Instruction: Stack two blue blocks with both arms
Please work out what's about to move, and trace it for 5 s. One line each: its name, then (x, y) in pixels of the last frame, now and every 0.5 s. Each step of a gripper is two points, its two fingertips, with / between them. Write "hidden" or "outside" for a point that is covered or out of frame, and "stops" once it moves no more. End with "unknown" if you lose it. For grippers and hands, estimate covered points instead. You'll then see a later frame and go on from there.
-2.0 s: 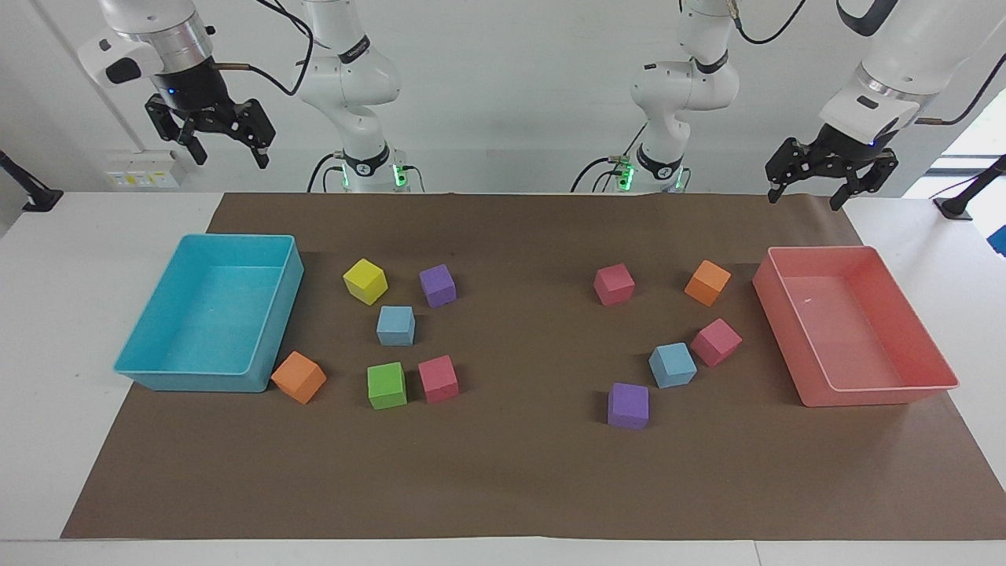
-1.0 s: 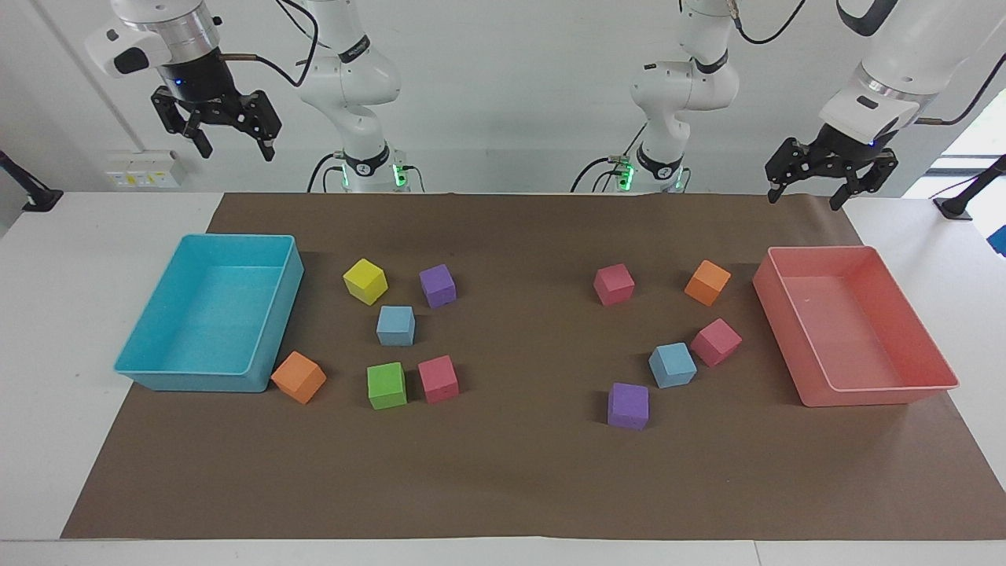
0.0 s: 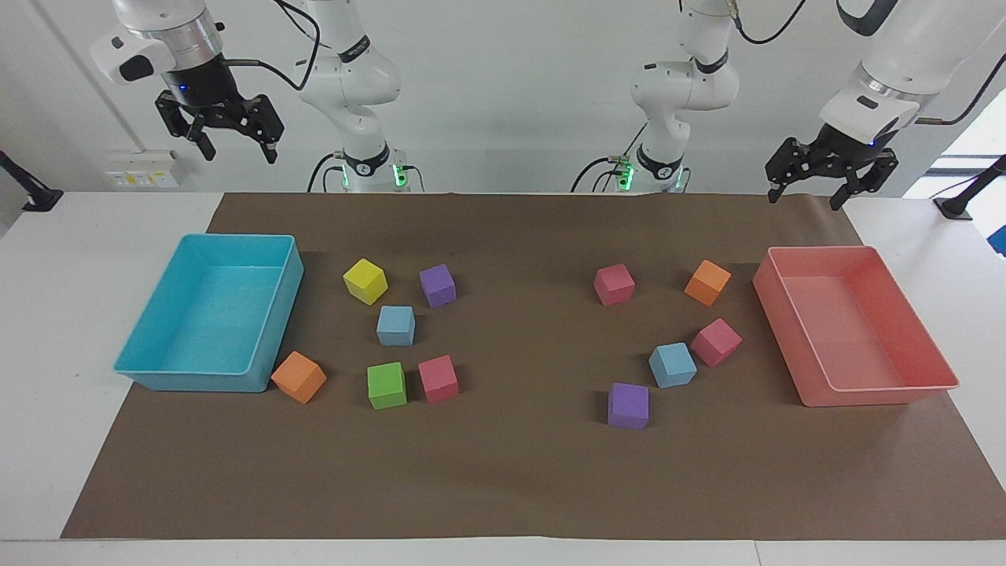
robot's right gripper: (214, 157)/(271, 160) (217, 159)/(273, 163) (220, 162)/(276, 165) (242, 188)/(298, 189) (275, 236)/(328, 235) (315, 285)/(366, 283) (348, 313)/(395, 311) (365, 319)/(408, 319) (372, 321)/(415, 320) (376, 327)/(418, 326) (375, 332)/(416, 331)

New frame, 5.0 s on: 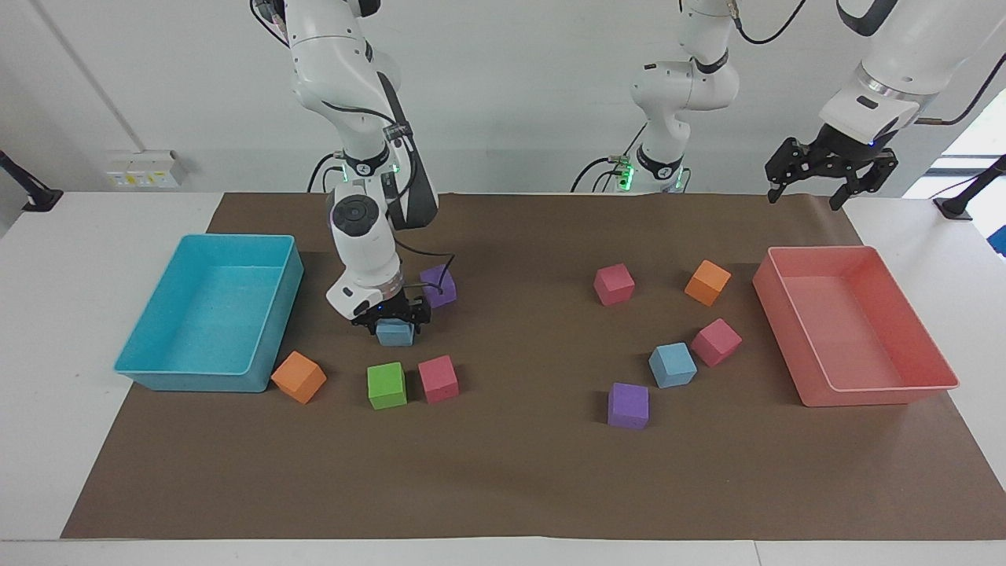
blue block: (396, 325) (396, 325) (396, 325) (400, 320) (412, 306) (457, 305) (507, 311) (527, 316) stops
robot's left gripper: (776, 199)/(833, 205) (776, 200)/(834, 205) (777, 201)/(834, 205) (774, 201)/(831, 205) (775, 202)/(833, 207) (778, 218)/(836, 222) (748, 276)/(804, 280) (691, 327)/(742, 331) (672, 355)/(719, 359) (655, 365)/(700, 368) (652, 365)/(694, 363)
robot's right gripper: (375, 332)/(416, 331) (376, 332)/(417, 331) (385, 334)/(412, 333) (381, 325)/(411, 324) (387, 311)/(419, 308) (448, 307)/(479, 306) (496, 315)/(526, 315) (515, 322)/(544, 321) stops

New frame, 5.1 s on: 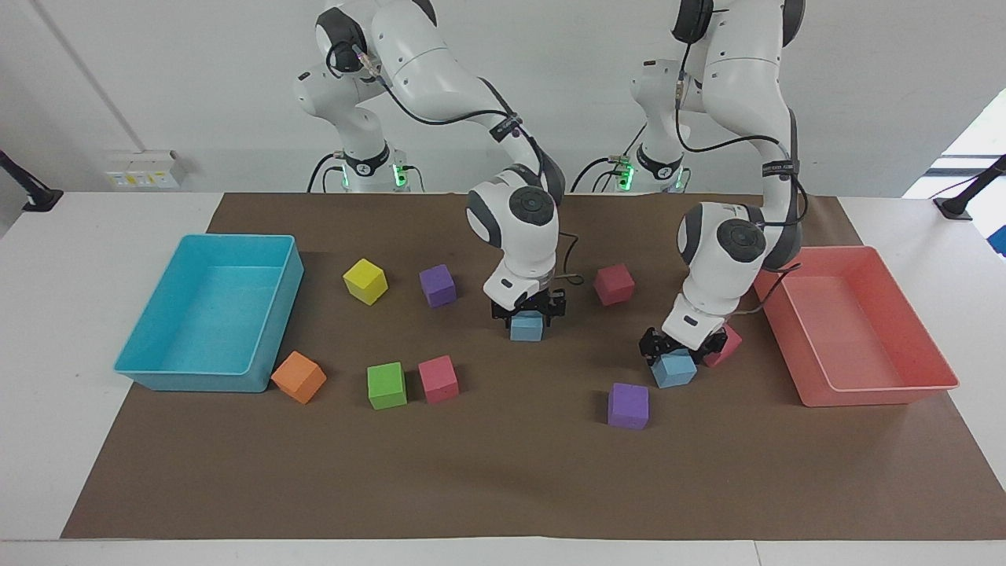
blue block: (673, 365) (673, 365) (673, 365) (673, 365) (674, 365) (660, 340) (606, 320) (569, 310) (549, 306) (537, 305) (531, 306)
robot's left gripper: (652, 364)/(694, 362) (651, 366)/(693, 363) (651, 367)/(693, 364) (653, 369)/(692, 366) (659, 371)/(685, 369) (644, 341)/(671, 339) (591, 323)/(619, 322) (552, 312)/(579, 312) (530, 306)/(557, 307) (518, 306)/(544, 307) (515, 310)/(541, 311)
robot's right gripper: (509, 326)/(545, 325) (510, 323)/(552, 322) (496, 295)/(542, 294) (455, 256)/(506, 256) (431, 280)/(478, 271) (446, 309)/(488, 299) (456, 322)/(490, 311) (473, 325)/(485, 321) (485, 326)/(485, 326) stops

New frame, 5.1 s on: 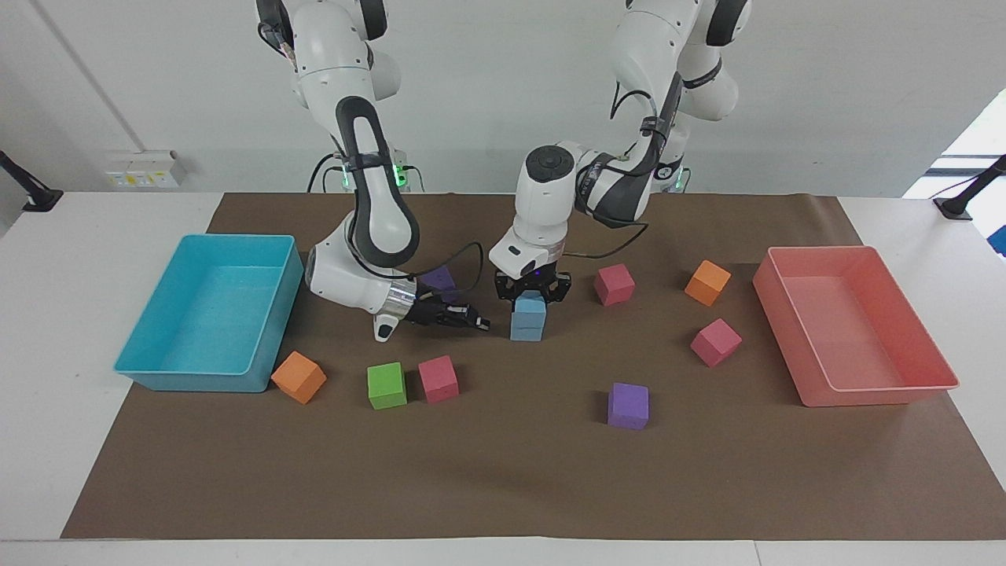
robot's left gripper: (515, 311)/(541, 312) (515, 312)/(541, 313) (513, 311)/(539, 311) (512, 310)/(538, 310) (512, 309)/(538, 309) (513, 309)/(539, 309) (509, 309)/(545, 308) (508, 307)/(552, 307) (562, 279)/(610, 279) (648, 259)/(700, 262) (729, 215)/(787, 222)
robot's right gripper: (487, 328)/(488, 328) (487, 328)/(488, 328) (487, 328)/(488, 328) (487, 328)/(488, 328) (487, 328)/(488, 328) (487, 328)/(488, 328) (487, 328)/(488, 328) (488, 327)/(488, 327) (486, 328)/(487, 327) (463, 326)/(479, 320) (406, 322)/(446, 314)

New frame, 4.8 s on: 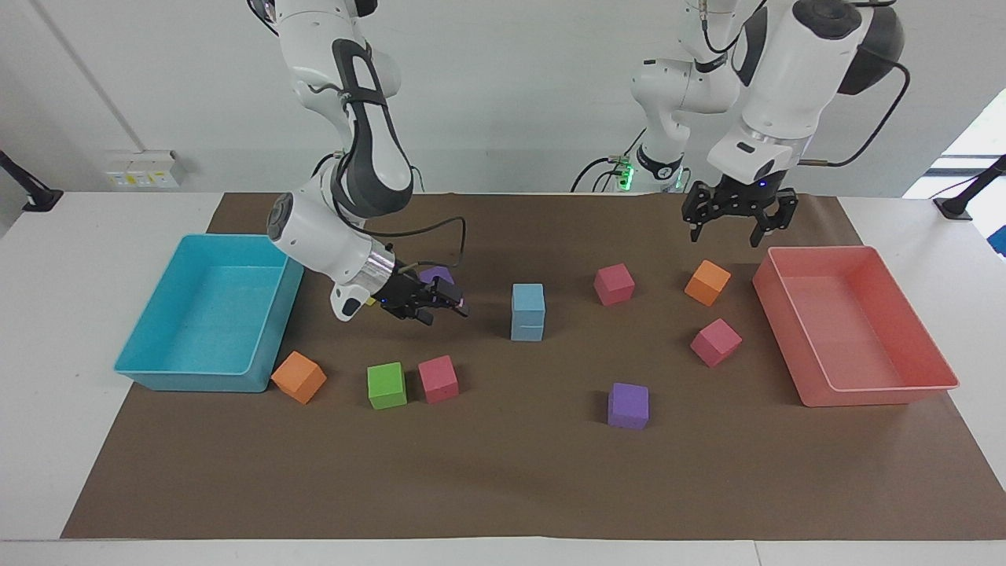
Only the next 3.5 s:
robot's left gripper: (697, 239)/(752, 243) (747, 191)/(806, 198) (759, 185)/(818, 191) (761, 189)/(819, 195) (769, 194)/(827, 199) stops
robot's right gripper: (433, 322)/(465, 314) (373, 324)/(419, 316) (316, 302)/(366, 298) (256, 261)/(307, 262) (219, 229)/(271, 234) (202, 195)/(258, 199) (195, 163)/(253, 167) (194, 156)/(254, 159)

